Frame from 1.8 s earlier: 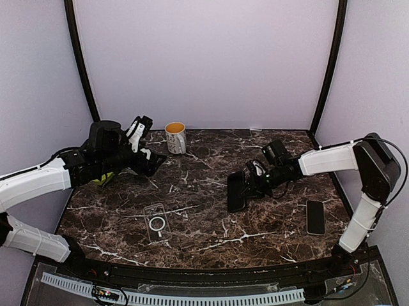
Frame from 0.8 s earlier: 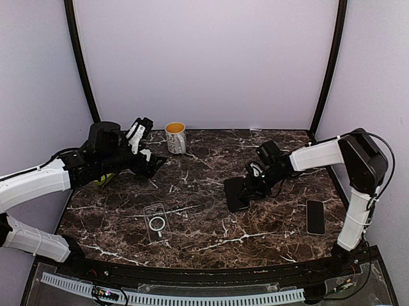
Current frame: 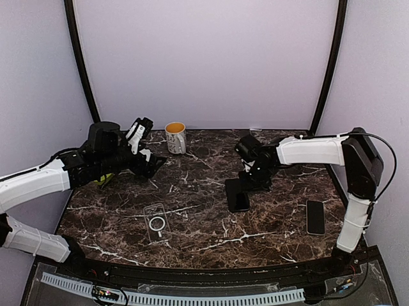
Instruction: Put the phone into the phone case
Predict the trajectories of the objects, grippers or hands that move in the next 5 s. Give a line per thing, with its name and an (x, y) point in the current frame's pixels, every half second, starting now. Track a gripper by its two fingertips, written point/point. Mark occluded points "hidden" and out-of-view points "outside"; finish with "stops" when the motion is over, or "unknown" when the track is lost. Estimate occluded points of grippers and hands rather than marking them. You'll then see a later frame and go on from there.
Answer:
clear phone case with white ring: (157, 222) (157, 222) (157, 222) (156, 222) (157, 219) (170, 203) (178, 190) (189, 182) (216, 202) (240, 235) (243, 241)
robot's left gripper: (144, 145)/(165, 159) (144, 146)/(164, 160) (152, 161)/(166, 171) (140, 196)/(152, 202) (147, 205)/(150, 207) (154, 195)/(154, 196) (164, 158)/(164, 159) (167, 157)/(167, 158) (162, 150)/(177, 176) (164, 158)/(179, 182) (164, 159)/(179, 182)
robot's right gripper: (242, 190)/(253, 189) (236, 184)/(258, 179) (277, 199)/(302, 195) (270, 195)/(295, 192) (269, 197)/(293, 192) (261, 187)/(285, 183) (189, 157)/(208, 149) (184, 174)/(184, 173) (224, 212)/(225, 212) (243, 234)/(244, 235) (248, 234)/(258, 238)

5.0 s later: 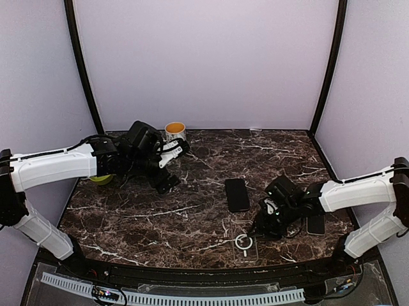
phone with silver rim: (315, 217) (315, 217) (315, 217) (315, 217) (312, 217) (301, 218) (265, 228) (246, 237) (244, 241) stops
robot's right gripper: (248, 234)/(258, 238) (252, 210)/(276, 213) (302, 199)/(324, 207) (306, 208)/(328, 216) (299, 210)/(320, 216) (292, 213)/(310, 215) (259, 214)/(280, 215) (230, 229)/(252, 229) (233, 233)/(254, 233) (231, 236)/(253, 235) (231, 238)/(252, 237)

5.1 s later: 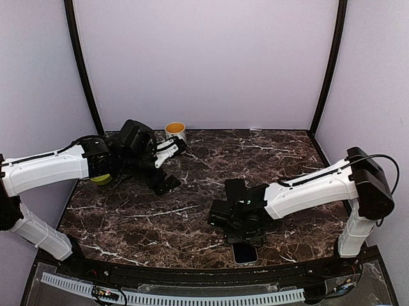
clear phone case with white ring: (243, 244) (243, 244) (243, 244) (243, 244) (243, 244) (243, 244) (243, 244) (243, 244) (245, 243) (227, 196) (206, 150)
phone with silver rim: (243, 244) (243, 244) (243, 244) (243, 244) (243, 243) (243, 243) (243, 243) (243, 243) (245, 242) (227, 195) (206, 150)
robot's left gripper: (164, 160)/(179, 184) (164, 161)/(179, 184) (165, 162)/(180, 185) (165, 162)/(179, 186) (165, 163)/(180, 187) (165, 163)/(180, 187) (165, 164)/(180, 188) (165, 164)/(180, 188) (165, 165)/(180, 188) (171, 159)/(186, 180) (178, 130)/(189, 140)
robot's right gripper: (230, 238)/(253, 237) (230, 238)/(253, 233) (236, 256)/(237, 256) (242, 245)/(253, 244) (252, 254)/(258, 253) (255, 256)/(256, 256) (227, 245)/(257, 239) (229, 251)/(257, 248) (233, 250)/(256, 248) (217, 211)/(241, 208) (191, 161)/(216, 154)

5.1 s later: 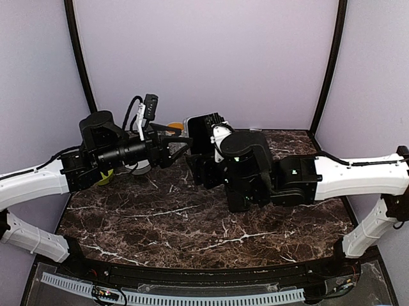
clear phone case with white ring: (203, 143) (199, 143) (196, 146) (188, 158) (185, 163) (185, 153) (191, 150) (189, 143) (189, 140) (210, 154) (206, 191)
phone with silver rim: (203, 143) (199, 143) (196, 146) (188, 159) (185, 164) (185, 153) (191, 151) (189, 143) (189, 140) (210, 154) (206, 191)
robot's left gripper: (181, 132)/(192, 142) (192, 130)/(194, 132) (192, 133)/(194, 135) (184, 148)/(184, 150) (183, 154)/(182, 156) (187, 151)/(184, 165) (190, 161)/(189, 163) (190, 160)/(189, 163) (189, 150)/(188, 151) (159, 140)/(176, 143) (152, 159)/(172, 161)
robot's right gripper: (188, 158)/(214, 150) (183, 159)/(208, 149) (184, 158)/(215, 144) (196, 163)/(207, 140) (194, 156)/(195, 154) (196, 142)/(197, 139) (195, 140)/(200, 126) (194, 137)/(197, 128) (196, 142)/(197, 141) (213, 151)/(215, 150) (209, 187)/(210, 187)

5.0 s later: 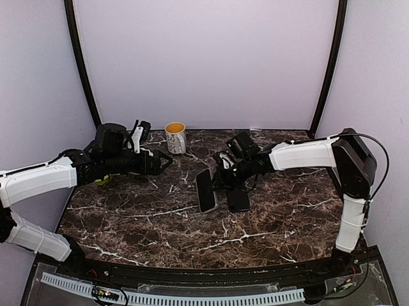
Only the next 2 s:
clear phone case with white ring: (206, 191) (206, 196) (208, 200) stops
phone with silver rim: (206, 191) (206, 196) (208, 200) stops
robot's left gripper: (152, 159)/(172, 161) (151, 160)/(171, 162) (151, 161)/(171, 163) (129, 152)/(150, 150) (91, 150)/(114, 147)
robot's right gripper: (209, 189)/(210, 189) (208, 194)/(210, 195) (209, 194)/(220, 199) (241, 142)/(263, 146) (301, 157)/(322, 163)

